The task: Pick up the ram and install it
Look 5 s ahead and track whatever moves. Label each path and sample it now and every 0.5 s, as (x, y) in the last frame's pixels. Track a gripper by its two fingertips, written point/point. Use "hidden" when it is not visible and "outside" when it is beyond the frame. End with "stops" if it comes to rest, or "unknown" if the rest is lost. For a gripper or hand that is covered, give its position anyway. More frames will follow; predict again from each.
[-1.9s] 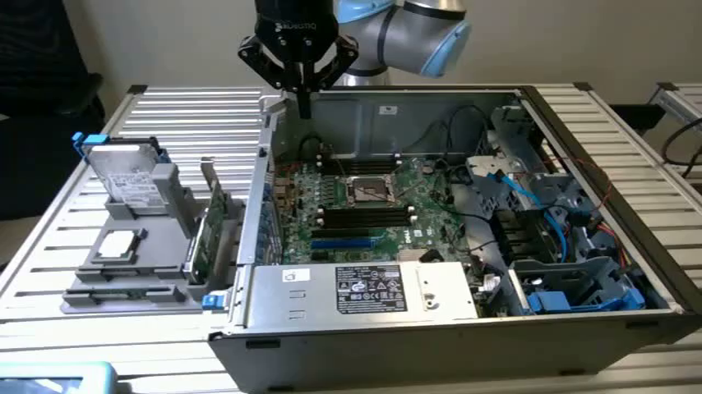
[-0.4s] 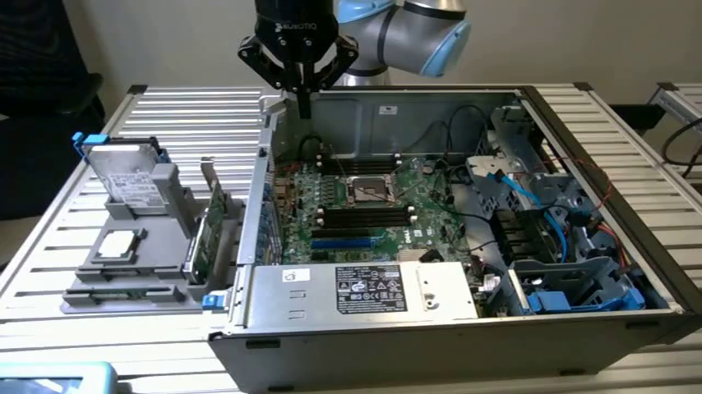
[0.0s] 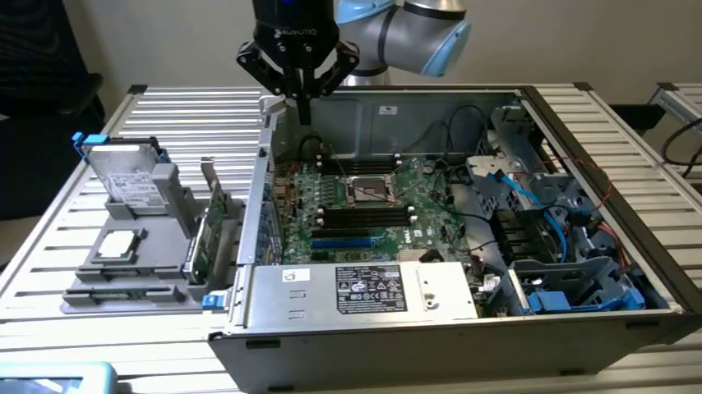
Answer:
gripper: (305, 121)/(305, 121) (303, 128)/(302, 128) (289, 131)/(288, 131) (271, 136)/(270, 136) (252, 144)/(252, 144) (234, 150)/(233, 150) (218, 156)/(217, 156) (203, 164)/(202, 164) (192, 177)/(191, 177) (181, 189)/(181, 189) (169, 193)/(168, 193)

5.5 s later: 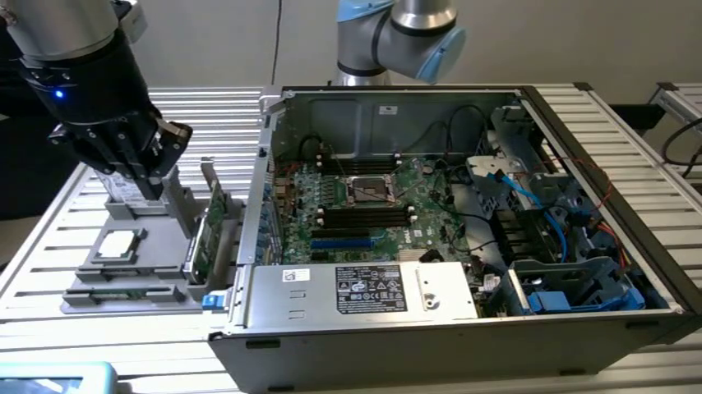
gripper: (155, 195)/(155, 195) (142, 196)/(141, 196) (126, 198)/(125, 198) (108, 200)/(108, 200) (106, 195)/(106, 195) stops

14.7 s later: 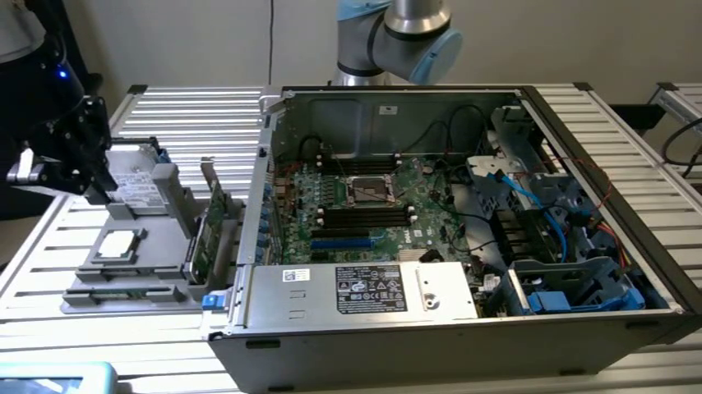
gripper: (108, 192)/(103, 201) (110, 187)/(98, 208) (106, 194)/(92, 220) (103, 210)/(89, 237) (106, 216)/(92, 243) (110, 221)/(96, 248) (113, 226)/(99, 253) (114, 231)/(100, 258) (117, 236)/(103, 262) (119, 240)/(106, 266) (121, 246)/(108, 273)

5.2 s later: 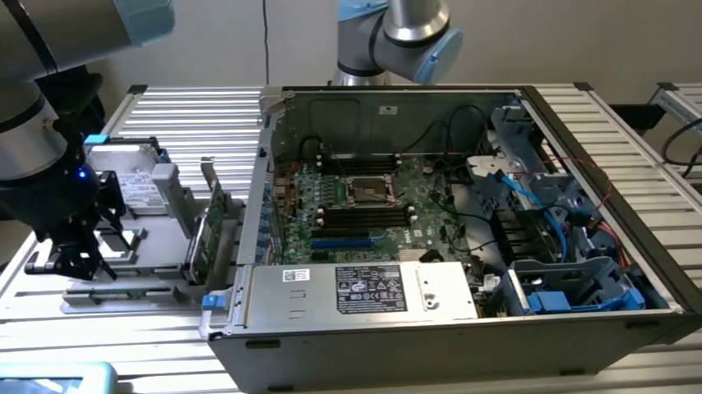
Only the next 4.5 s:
gripper: (121, 251)/(108, 278) (126, 256)/(114, 282) (131, 263)/(120, 289) (134, 267)/(123, 293) (136, 272)/(125, 299) (138, 276)/(128, 302) (140, 278)/(130, 304) (141, 279)/(130, 305) (138, 288)/(134, 298) (134, 290)/(134, 292)

